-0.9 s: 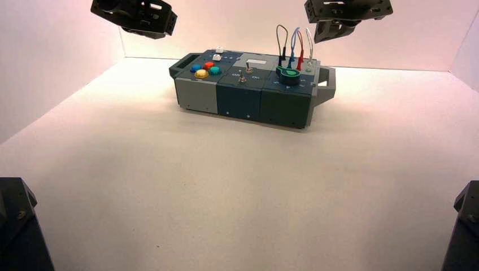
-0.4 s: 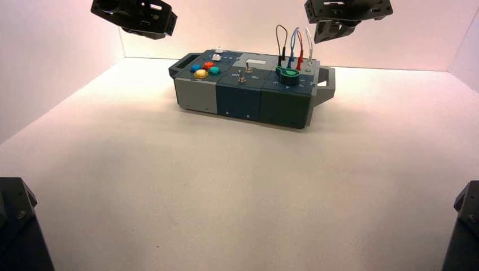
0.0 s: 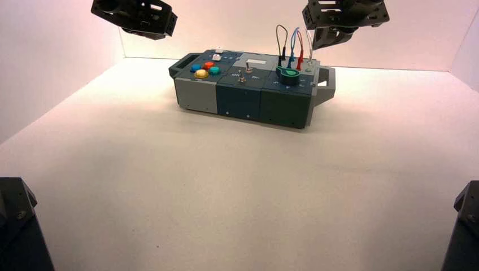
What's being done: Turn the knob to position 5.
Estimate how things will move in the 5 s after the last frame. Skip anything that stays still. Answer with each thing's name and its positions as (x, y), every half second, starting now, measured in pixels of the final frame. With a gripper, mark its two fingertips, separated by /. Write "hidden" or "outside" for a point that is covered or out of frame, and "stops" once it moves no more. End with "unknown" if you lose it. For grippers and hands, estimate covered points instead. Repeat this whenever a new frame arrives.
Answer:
robot's right gripper: (318, 45)/(318, 45) (298, 50)/(298, 50) (289, 62)/(289, 62) (282, 65)/(282, 65) (278, 67)/(278, 67) (277, 67)/(277, 67) (274, 67)/(274, 67) (274, 68)/(275, 68) (272, 69)/(272, 69) (270, 65)/(271, 65) (271, 54)/(272, 54)

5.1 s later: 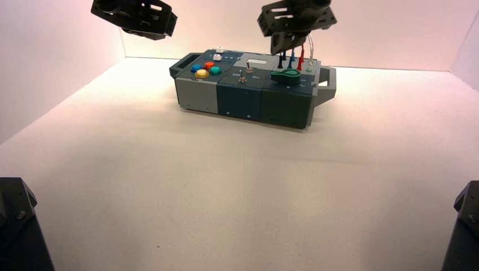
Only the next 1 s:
robot's right gripper: (273, 50)/(274, 50) (309, 40)/(309, 40) (330, 38)/(331, 38)

